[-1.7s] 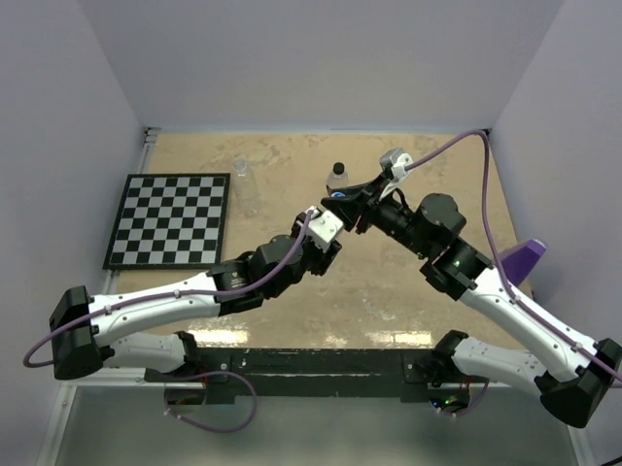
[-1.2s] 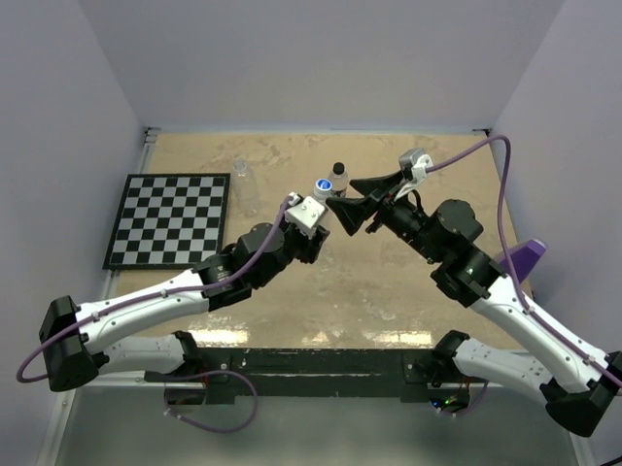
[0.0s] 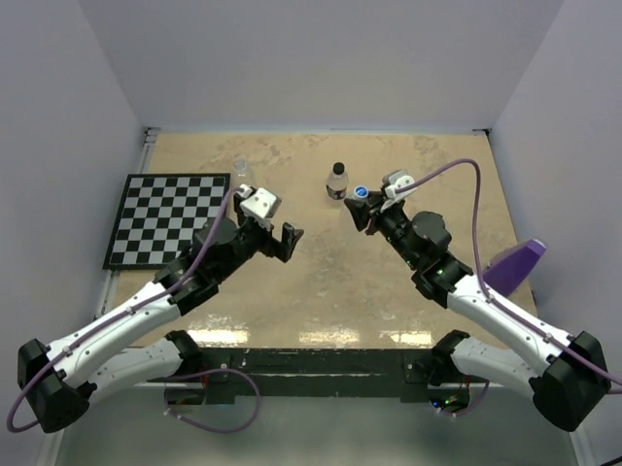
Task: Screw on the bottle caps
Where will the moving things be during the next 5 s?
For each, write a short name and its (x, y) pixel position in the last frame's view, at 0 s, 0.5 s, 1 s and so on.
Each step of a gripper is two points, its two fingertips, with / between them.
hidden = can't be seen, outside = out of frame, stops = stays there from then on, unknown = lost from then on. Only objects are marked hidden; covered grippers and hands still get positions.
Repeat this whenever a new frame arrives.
clear plastic bottle: (355, 217) (360, 201) (361, 192) stops
blue bottle cap: (361, 192) (366, 176) (368, 164) (366, 159) hidden hidden (364, 162) stops
clear plastic bottle: (246, 188) (246, 188) (246, 188) (246, 188) (246, 188) (246, 188) (246, 188) (246, 188) (246, 188) (253, 185) (291, 205)
robot's left gripper: (271, 209)/(301, 230) (223, 212)/(259, 226) (212, 209)/(249, 221) (212, 209)/(249, 221) (211, 209)/(249, 221) (209, 207)/(246, 218) (213, 196)/(246, 199) (226, 188)/(256, 193) (232, 172)/(256, 176) (246, 168)/(265, 177) (295, 192)/(305, 213)
robot's right gripper: (348, 198)/(360, 192) (358, 177)/(370, 173) (358, 164)/(370, 161) (357, 163)/(369, 161) (350, 166)/(374, 162) (354, 157)/(386, 153) (385, 150)/(423, 145) (396, 174)/(434, 166) (394, 181)/(432, 172) (383, 183)/(420, 165) (355, 201)/(378, 175)

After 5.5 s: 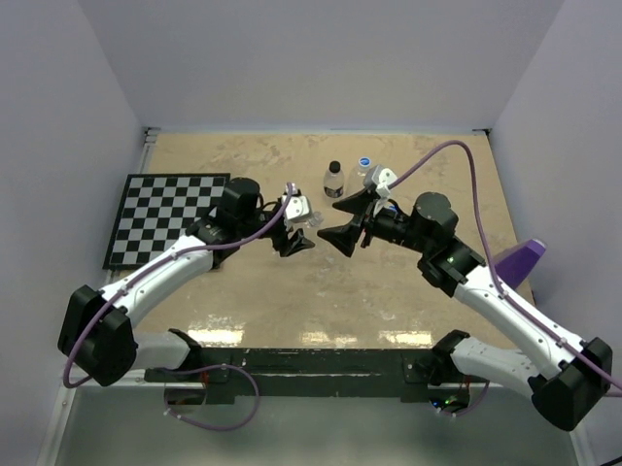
clear plastic bottle: (302, 228) (303, 231) (303, 230) (303, 230) (302, 226) (296, 217) (292, 212) (291, 211) (291, 211) (292, 214) (296, 226)
robot's left gripper: (308, 221)/(314, 244) (311, 223)/(316, 247) (311, 220)/(316, 244) (311, 214)/(317, 247) (311, 219)/(316, 241) (290, 216)/(300, 235) (281, 211)/(294, 229) (280, 210)/(293, 228) (280, 210)/(293, 228) (281, 211)/(294, 229) (291, 221)/(299, 242)
robot's right gripper: (319, 230)/(334, 204) (311, 225)/(325, 205) (313, 216)/(315, 213) (318, 214)/(322, 208) (327, 213)/(339, 199) (380, 178)/(413, 175) (388, 203)/(413, 201) (389, 209)/(402, 207) (386, 210)/(398, 208) (390, 209)/(399, 208) (388, 186)/(397, 183)

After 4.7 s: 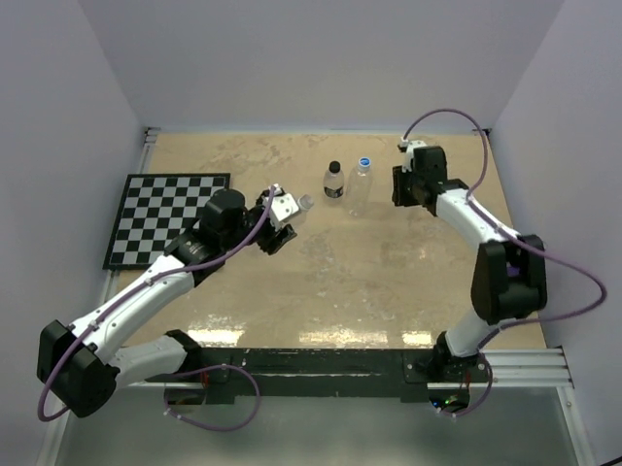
clear plastic bottle: (293, 216) (297, 234) (298, 241) (298, 243) (298, 245) (298, 247) (298, 249) (300, 249) (305, 246) (312, 243) (314, 245)
blue bottle cap: hidden (354, 206) (339, 219) (321, 234) (319, 235) (318, 236) (317, 239) (318, 236) (320, 229) (325, 220) (325, 221)
robot's left gripper: (284, 214)/(295, 233) (294, 228)/(300, 250) (295, 233)/(301, 256) (298, 236)/(302, 259) (298, 239)/(302, 262) (298, 239)/(302, 263) (298, 244)/(302, 267) (297, 242)/(303, 264) (302, 234)/(316, 253) (302, 235)/(321, 249) (311, 238)/(330, 253)
robot's right gripper: (396, 198)/(405, 197) (359, 201)/(367, 194) (334, 235)/(337, 224) (320, 241)/(321, 228) (320, 241)/(321, 228) (319, 243)/(320, 231) (317, 246)/(318, 234) (317, 244)/(319, 233) (320, 231)/(325, 223) (321, 224)/(329, 219) (318, 223)/(341, 208)

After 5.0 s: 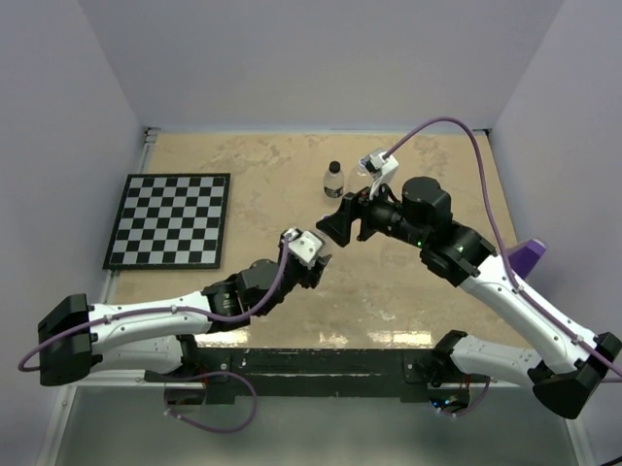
clear plastic bottle: (314, 245) (309, 246) (311, 259) (311, 266) (311, 267) (311, 266) (309, 258) (306, 250) (307, 244) (311, 241) (313, 244)
blue bottle cap: (325, 221) (320, 226) (330, 246) (332, 256) (332, 258) (332, 257) (327, 245) (321, 232) (321, 223) stops
robot's left gripper: (311, 238)/(329, 253) (306, 242)/(319, 261) (316, 252)/(321, 276) (316, 261)/(318, 285) (317, 262)/(318, 286) (316, 261)/(318, 286) (309, 246)/(319, 268) (302, 236)/(315, 256) (301, 231)/(315, 250) (304, 225)/(321, 241) (313, 229)/(330, 247)
robot's right gripper: (318, 223)/(341, 207) (328, 228)/(344, 200) (333, 261)/(334, 231) (333, 266)/(332, 241) (333, 267)/(332, 250) (332, 266)/(330, 253) (326, 244)/(329, 233) (320, 233)/(324, 224) (317, 230)/(322, 223) (322, 223)/(329, 218) (318, 224)/(337, 210)

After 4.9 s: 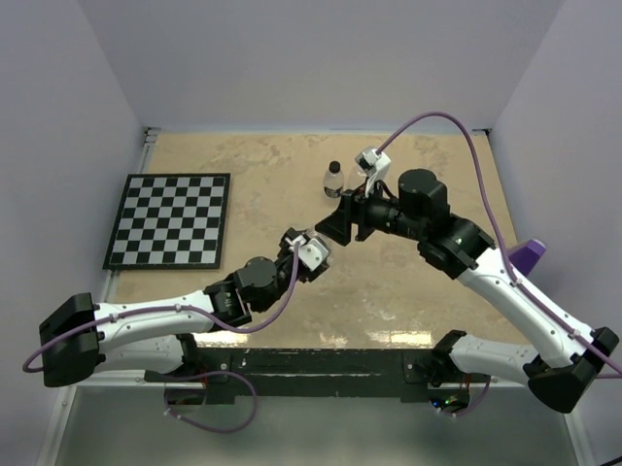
clear plastic bottle: (313, 245) (311, 241) (311, 248) (311, 253) (311, 256) (311, 257) (312, 256) (312, 254) (315, 246) (317, 235) (312, 230)
blue bottle cap: (325, 223) (322, 221) (322, 232) (323, 237) (324, 241) (324, 242) (324, 240) (325, 238) (329, 227) (328, 214) (320, 208)
robot's left gripper: (311, 229)/(328, 246) (314, 231)/(328, 250) (322, 246)/(329, 268) (327, 254)/(330, 278) (328, 254)/(331, 278) (328, 255)/(331, 279) (329, 255)/(331, 279) (327, 253)/(329, 276) (322, 242)/(332, 264) (314, 228)/(330, 246) (316, 222)/(335, 238)
robot's right gripper: (317, 225)/(333, 214) (336, 217)/(356, 192) (330, 244)/(336, 215) (328, 255)/(328, 230) (324, 255)/(324, 234) (325, 254)/(324, 228) (324, 247)/(324, 234) (325, 245)/(325, 232) (326, 232)/(329, 220) (325, 217)/(331, 209) (330, 212)/(337, 205)

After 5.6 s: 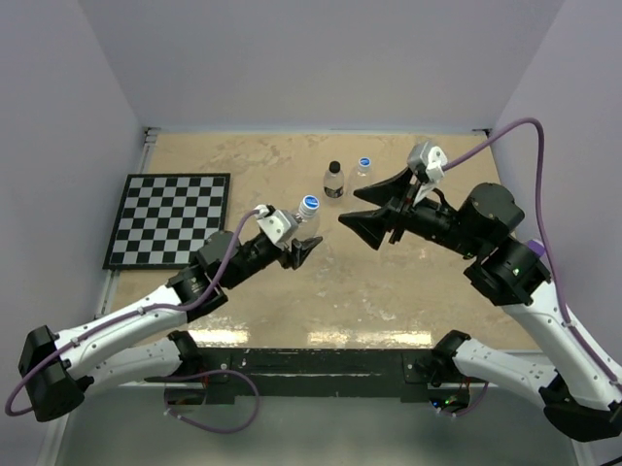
clear plastic bottle: (304, 225) (308, 241) (311, 252) (311, 252) (311, 252) (312, 247) (314, 241) (316, 234) (316, 229) (314, 226) (316, 221)
blue bottle cap: (310, 203) (317, 223) (322, 236) (323, 236) (323, 234) (323, 230) (325, 222) (328, 214) (329, 207) (325, 203) (328, 197)
robot's left gripper: (306, 218)/(321, 236) (325, 246)/(329, 270) (329, 250)/(330, 275) (329, 251)/(331, 275) (329, 250)/(331, 275) (324, 244)/(327, 269) (320, 236)/(329, 260) (313, 226)/(328, 246) (308, 220)/(326, 237) (304, 216)/(323, 232) (308, 212)/(328, 227)
robot's right gripper: (340, 214)/(354, 191) (330, 247)/(331, 217) (327, 251)/(325, 225) (324, 249)/(322, 225) (323, 241)/(322, 227) (322, 237)/(321, 223) (322, 230)/(324, 217) (326, 219)/(331, 209) (326, 212)/(332, 203) (322, 208)/(328, 200) (323, 206)/(333, 194)

